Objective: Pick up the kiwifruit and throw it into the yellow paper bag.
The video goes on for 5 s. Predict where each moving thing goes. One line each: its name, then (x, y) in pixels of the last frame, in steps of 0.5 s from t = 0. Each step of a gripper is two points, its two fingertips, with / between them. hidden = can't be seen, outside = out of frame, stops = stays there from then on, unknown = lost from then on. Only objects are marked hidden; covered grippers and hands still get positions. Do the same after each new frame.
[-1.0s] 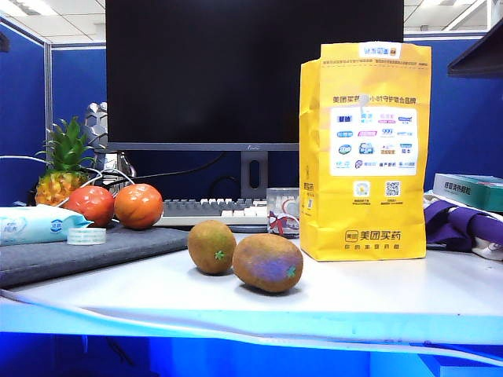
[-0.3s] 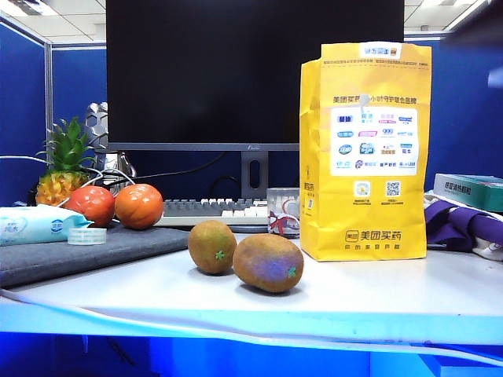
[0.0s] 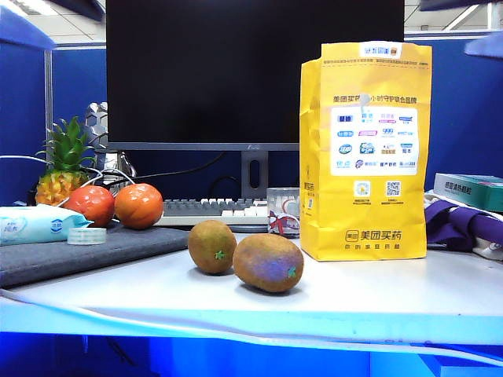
large brown kiwifruit: (268, 263) (268, 263) (268, 263) (268, 263) (269, 263) (266, 166) hidden (373, 16) hidden hidden hidden
robot's left gripper: (62, 45)/(116, 22) (94, 76)/(142, 66) (92, 105)/(136, 87) (99, 102)/(142, 80) (100, 101)/(143, 79) (109, 83)/(152, 62) (122, 27)/(166, 2) (122, 28)/outside (112, 10)/outside outside outside
robot's right gripper: outside/(471, 30) (336, 75)/(380, 114) (297, 183)/(338, 212) (258, 212)/(299, 238) (247, 250)/(290, 271) (248, 184)/(270, 199) outside (361, 39)/(381, 34) outside outside outside

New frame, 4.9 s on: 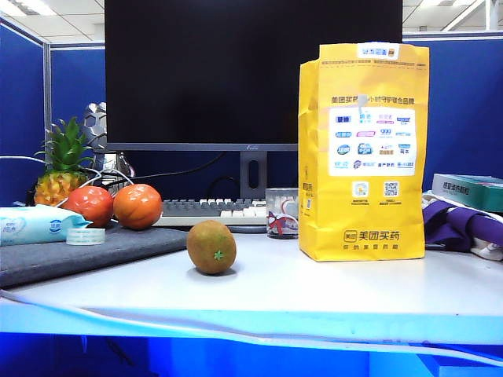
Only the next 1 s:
robot's right gripper: outside outside (490, 39)/outside

